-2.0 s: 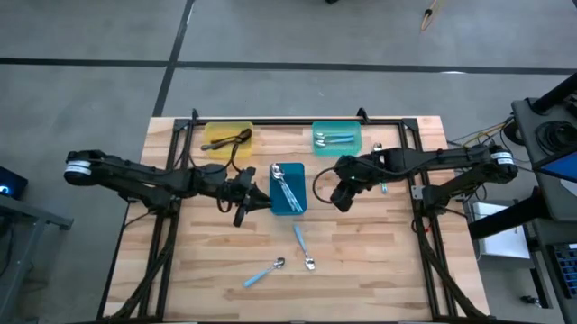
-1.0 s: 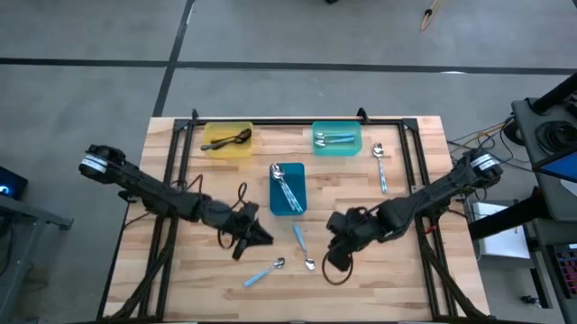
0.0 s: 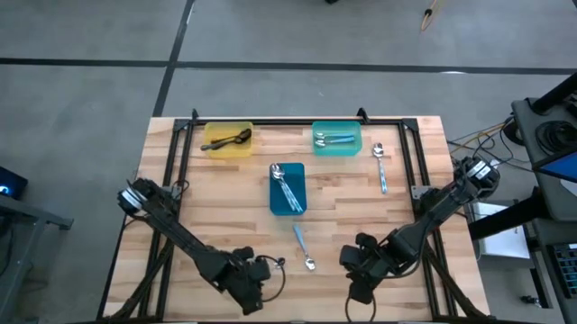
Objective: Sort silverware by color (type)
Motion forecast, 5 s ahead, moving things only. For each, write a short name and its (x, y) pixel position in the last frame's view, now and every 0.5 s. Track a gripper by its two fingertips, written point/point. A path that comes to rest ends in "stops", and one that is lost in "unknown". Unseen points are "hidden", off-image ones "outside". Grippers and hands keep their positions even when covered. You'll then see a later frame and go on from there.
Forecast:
spoon with light blue handle: (265, 273) (265, 273) (265, 273) (267, 276) (273, 246) (279, 218) (288, 185) (299, 151) (306, 131) (308, 114) (304, 118)
robot's left gripper: (262, 282)/(263, 285) (262, 270)/(264, 280) (262, 272)/(263, 278) (262, 276)/(262, 277) (265, 256)/(265, 257) (275, 214)/(275, 215) (286, 187)/(286, 187) (298, 149)/(298, 150) (312, 129)/(312, 129) (306, 113)/(306, 114) (299, 117)/(299, 118)
robot's right gripper: (348, 277)/(348, 273) (346, 274)/(347, 271) (342, 269)/(343, 265) (341, 265)/(341, 261) (337, 247)/(337, 243) (343, 213)/(344, 209) (349, 196)/(350, 193) (336, 179)/(337, 175) (336, 147)/(337, 144) (339, 119)/(341, 117) (333, 107)/(335, 105)

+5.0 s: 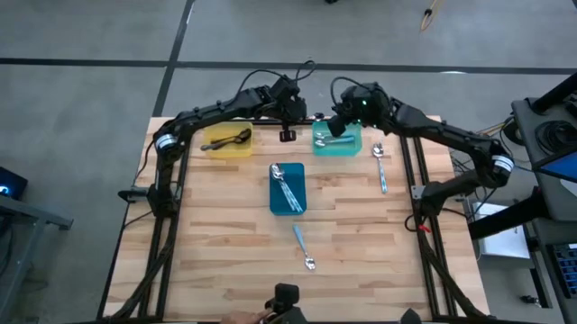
spoon with light blue handle: (304, 118) (301, 116) (296, 122) (311, 114) (315, 109) (316, 109) (317, 110) (323, 113) (329, 117) (336, 121) (337, 121)
robot's left gripper: (299, 117)/(299, 118) (298, 116)/(298, 116) (291, 126)/(291, 126) (311, 113)/(311, 114) (312, 110)/(312, 110) (318, 111)/(319, 112) (319, 109)/(320, 110) (320, 113)/(322, 116) (323, 122)/(322, 130) (334, 120)/(333, 127) (337, 118)/(336, 126)
robot's right gripper: (333, 107)/(335, 105) (331, 116)/(333, 114) (324, 123)/(326, 122) (318, 121)/(321, 117) (318, 109)/(323, 104) (319, 102)/(324, 97) (321, 100)/(321, 99) (323, 106)/(323, 106) (335, 127)/(335, 127) stops

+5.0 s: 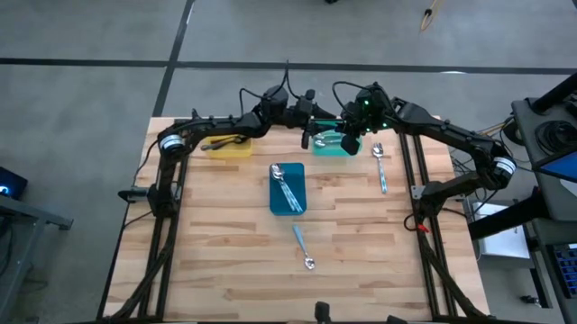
spoon with light blue handle: (337, 121) (337, 121) (337, 121) (337, 119) (338, 113) (337, 109) (338, 107) (339, 106) (340, 107) (344, 109) (340, 121)
robot's left gripper: (337, 118)/(336, 126) (342, 118)/(342, 126) (343, 122)/(342, 123) (340, 117)/(340, 117) (335, 102)/(335, 102) (331, 92)/(331, 92) (332, 94)/(332, 94) (336, 97)/(336, 97) (335, 97)/(335, 97) (329, 100)/(329, 102) (313, 80)/(313, 83)
robot's right gripper: (335, 129)/(335, 129) (335, 130)/(335, 130) (335, 130)/(335, 130) (334, 127)/(335, 124) (336, 115)/(342, 107) (336, 115)/(341, 108) (335, 109)/(339, 104) (335, 104)/(337, 102) (337, 106)/(338, 105) (341, 106)/(341, 106) (329, 113)/(329, 113)

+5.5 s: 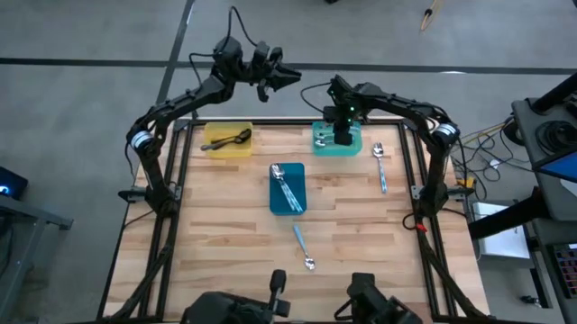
robot's left gripper: (301, 75)/(300, 77) (299, 76)/(299, 78) (299, 76)/(298, 78) (300, 79)/(299, 81) (301, 110)/(300, 111) (283, 127)/(283, 129) (277, 151)/(277, 153) (278, 169)/(278, 172) (262, 177)/(261, 179) (255, 176)/(255, 179) (256, 173)/(256, 175)
robot's right gripper: (333, 130)/(333, 130) (331, 136)/(331, 136) (330, 136)/(330, 136) (329, 136)/(329, 132) (329, 133)/(329, 129) (316, 136)/(317, 132) (311, 147)/(311, 143) (307, 158)/(307, 154) (304, 174)/(305, 169) (317, 178)/(318, 174) (336, 186)/(338, 183)

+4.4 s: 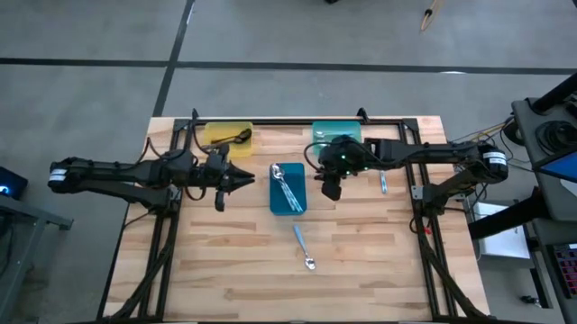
spoon with blue-white patterned handle: (380, 167) (380, 167) (380, 167) (380, 167) (380, 167) (380, 167) (380, 167) (380, 167) (380, 167) (384, 164) (380, 146)
robot's left gripper: (255, 177)/(255, 180) (255, 172)/(255, 175) (258, 173)/(258, 175) (258, 172)/(258, 174) (258, 169)/(258, 172) stops
robot's right gripper: (314, 177)/(315, 173) (335, 186)/(337, 182) (340, 187)/(341, 184) (332, 185)/(334, 181) (332, 182)/(334, 179) (354, 170)/(357, 167) (376, 170)/(380, 168) (374, 164)/(382, 161) (380, 173)/(385, 171) (382, 170)/(383, 170) (382, 150)/(383, 150)

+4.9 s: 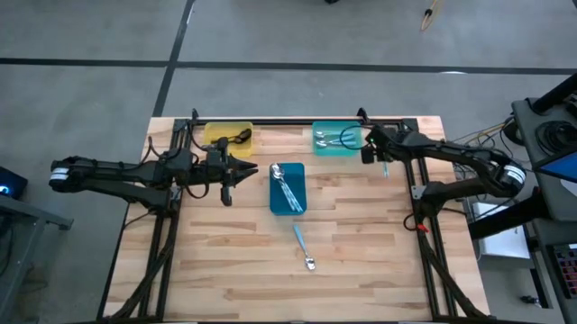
spoon with blue-white patterned handle: (381, 151) (374, 127) (318, 136) (287, 158) (277, 165) (281, 167) (284, 170) (287, 173) (287, 176) (286, 182) (286, 186)
robot's left gripper: (258, 167)/(258, 169) (257, 164)/(258, 166) (250, 164)/(250, 167) (222, 159)/(222, 162) (221, 159)/(221, 162) (222, 160)/(222, 163) (226, 162)/(226, 165) (227, 162)/(227, 165) (229, 163)/(230, 166) stops
robot's right gripper: (381, 153)/(382, 153) (372, 131)/(373, 131) (316, 140)/(316, 140) (286, 161)/(287, 160) (277, 168)/(278, 167) (281, 170)/(282, 170) (283, 172)/(284, 171) (287, 174)/(288, 174) (287, 177)/(288, 177) (283, 180)/(284, 179) (282, 183)/(283, 183)

